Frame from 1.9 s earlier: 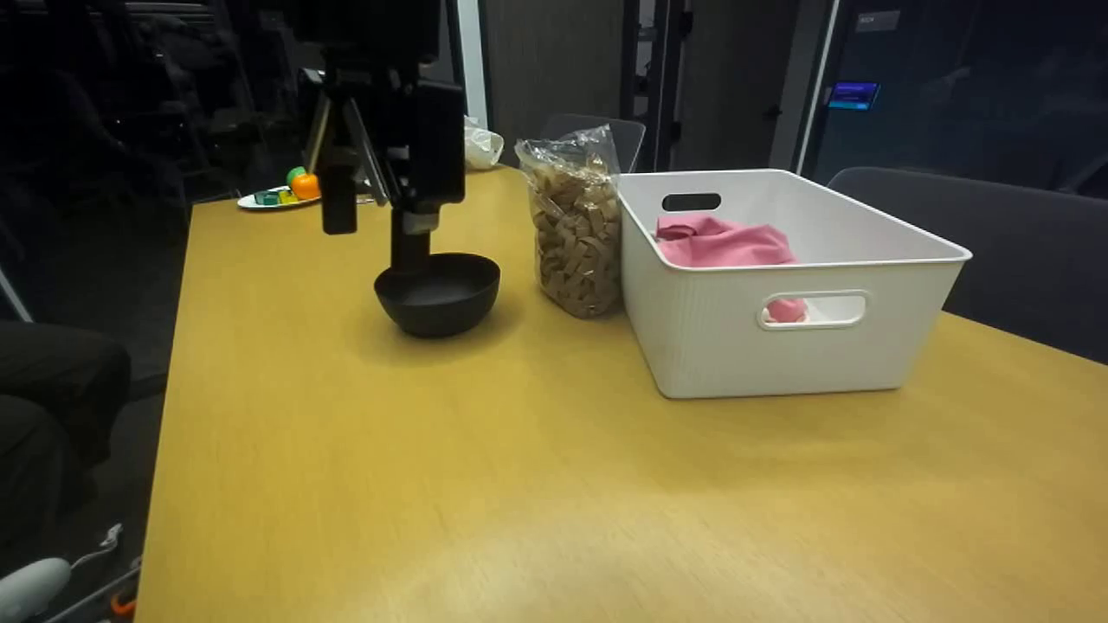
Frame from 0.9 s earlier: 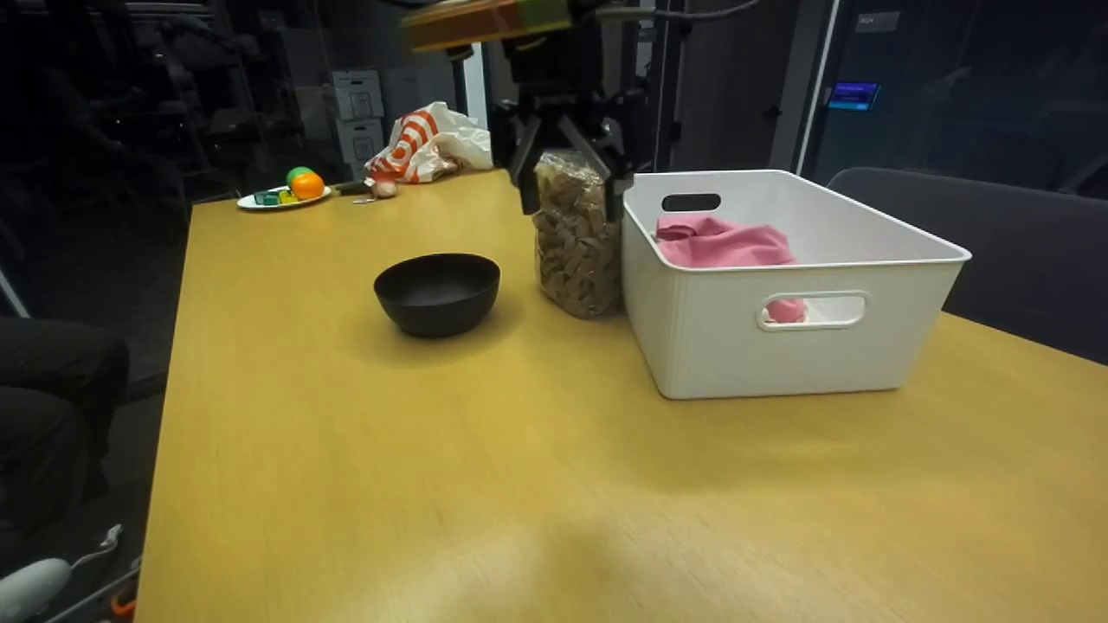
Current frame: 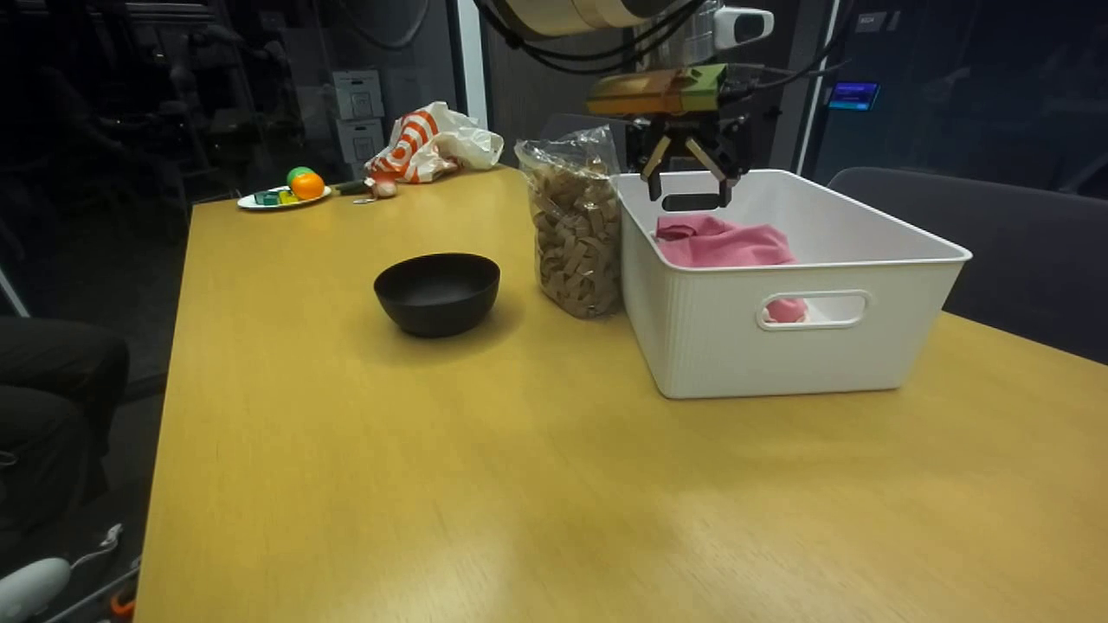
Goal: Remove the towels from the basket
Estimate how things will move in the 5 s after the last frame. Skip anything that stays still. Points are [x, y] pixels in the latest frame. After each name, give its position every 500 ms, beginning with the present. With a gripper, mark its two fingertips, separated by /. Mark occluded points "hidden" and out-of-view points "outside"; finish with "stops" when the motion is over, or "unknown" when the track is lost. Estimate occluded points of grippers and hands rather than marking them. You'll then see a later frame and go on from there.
pink towel: [729, 263] [729, 264] [729, 265] [729, 263] [744, 205] [774, 106] [789, 19] [731, 61] [621, 227] [548, 353] [525, 441]
off-white towel: hidden hidden hidden [696, 265] [712, 220] [737, 163] [763, 122] [731, 159] [636, 275] [605, 346] [601, 382]
gripper: [725, 204]/[660, 199] [731, 257]/[667, 253] [714, 262]/[677, 261] [702, 248]/[693, 248] [748, 151]/[738, 153] [792, 9]/[778, 12] outside outside [656, 72]/[640, 75] [560, 271]/[548, 268] [553, 376]/[528, 363]

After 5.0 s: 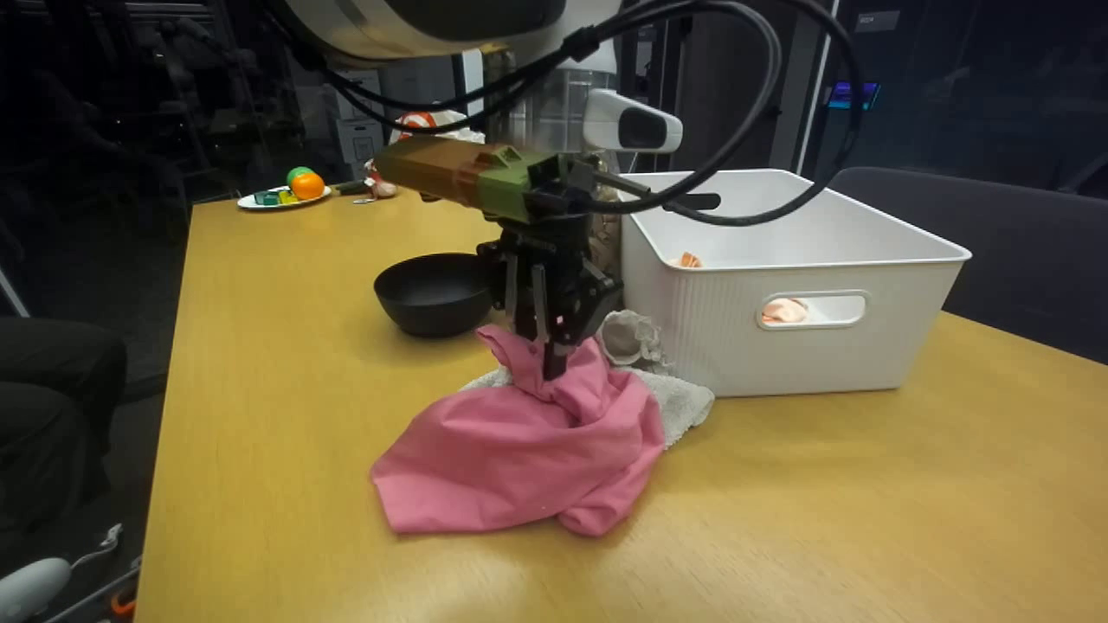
gripper: [553, 376]/[528, 363] [606, 326]/[538, 296] [617, 181]/[535, 169] [552, 103]/[481, 97] [539, 125]/[480, 117] [574, 144]/[520, 137] [604, 158]/[550, 153] [608, 173]/[554, 170] [601, 193]/[550, 189] [587, 200]/[564, 197] [581, 184]/[576, 183]

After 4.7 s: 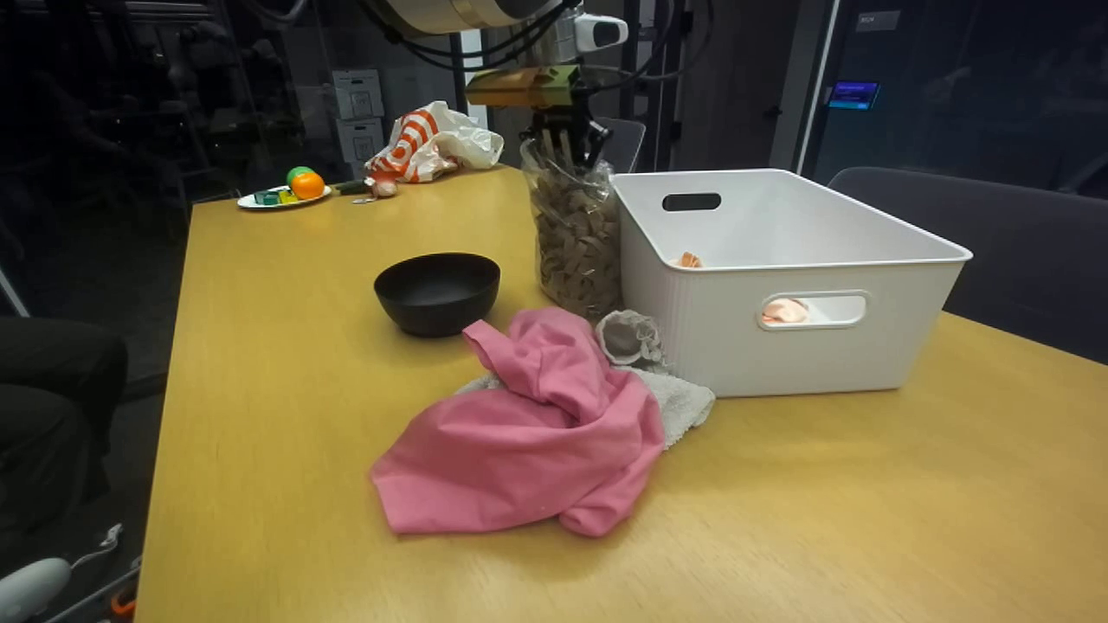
clump of tan rubber bands: [564, 185] [562, 152] [559, 119] [543, 102] [495, 135] [455, 194] [449, 250] [447, 292] stops
gripper: [582, 199]/[570, 198] [582, 172]/[577, 172] [573, 127]/[567, 126] [555, 94]/[549, 92] [506, 134]/[499, 132] [458, 199]/[451, 197] [460, 235]/[444, 232] [480, 230]/[427, 219] [519, 176]/[453, 169] [545, 121]/[484, 111] [559, 152]/[505, 138]

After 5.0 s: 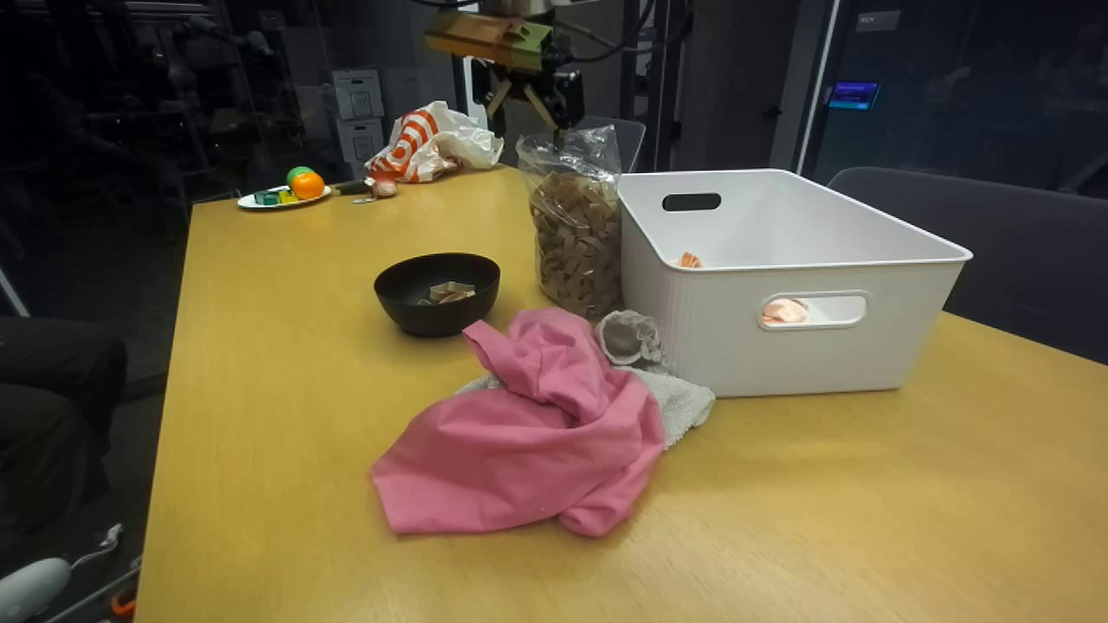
clump of tan rubber bands: [566, 196] [566, 196] [566, 196] [566, 196] [566, 196] [563, 197] [560, 201] [564, 192] [563, 169] [558, 142] [554, 115]
gripper: [559, 152]/[505, 138] [589, 159]/[539, 142] [596, 163]/[547, 146] [600, 162]/[549, 155] [609, 189]/[559, 184] [598, 203]/[550, 197] [590, 209]/[560, 205] [583, 204]/[578, 203] [592, 183]/[588, 183] [585, 151]/[581, 150] [573, 114]/[567, 113]

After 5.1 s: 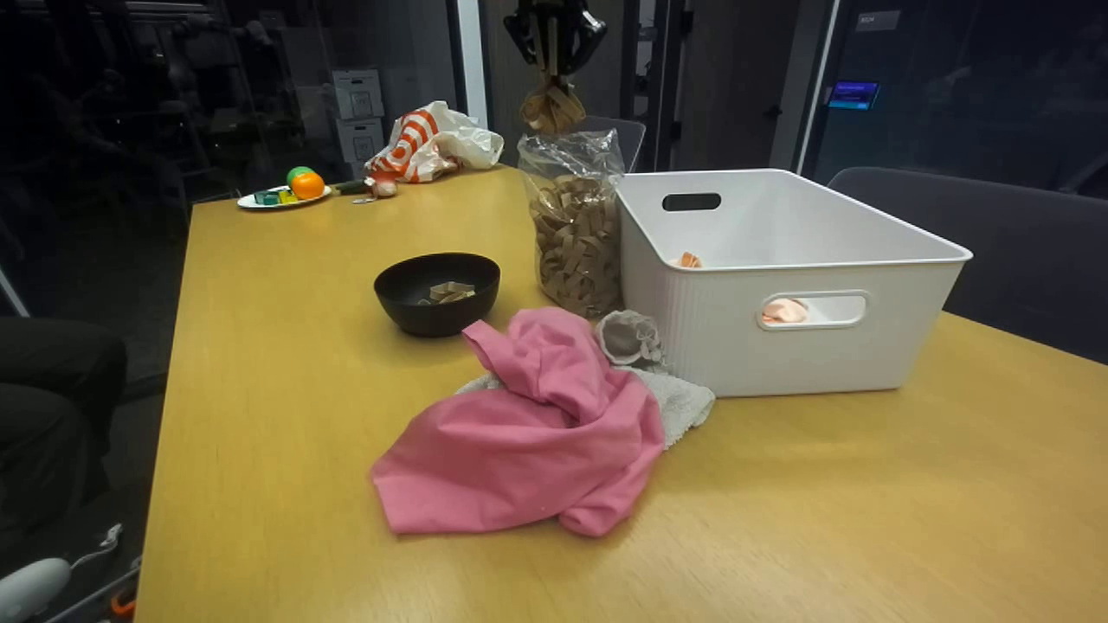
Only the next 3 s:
clump of tan rubber bands: [552, 107] [499, 136] [452, 171] [442, 249] [445, 284] [445, 292] [445, 292]
gripper: [563, 102]/[558, 101] [518, 99]/[511, 97] [463, 168]/[457, 167] [450, 245]/[444, 244] [460, 271]/[426, 264] [483, 262]/[421, 248] [502, 230]/[436, 219]

